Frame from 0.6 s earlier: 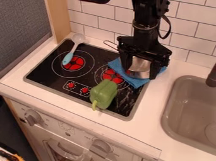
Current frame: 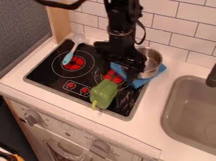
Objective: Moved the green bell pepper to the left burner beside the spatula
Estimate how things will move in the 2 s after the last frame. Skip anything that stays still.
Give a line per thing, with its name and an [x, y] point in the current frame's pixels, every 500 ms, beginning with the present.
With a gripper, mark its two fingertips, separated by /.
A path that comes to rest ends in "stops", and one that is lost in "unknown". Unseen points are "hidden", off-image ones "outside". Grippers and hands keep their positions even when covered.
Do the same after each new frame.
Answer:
green bell pepper: [103, 94] [103, 94] [108, 96] [101, 79] [91, 61]
black robot gripper: [105, 73]/[130, 83] [94, 86]/[119, 95] [100, 92]/[121, 98] [93, 74]/[114, 80] [84, 56]/[103, 62]

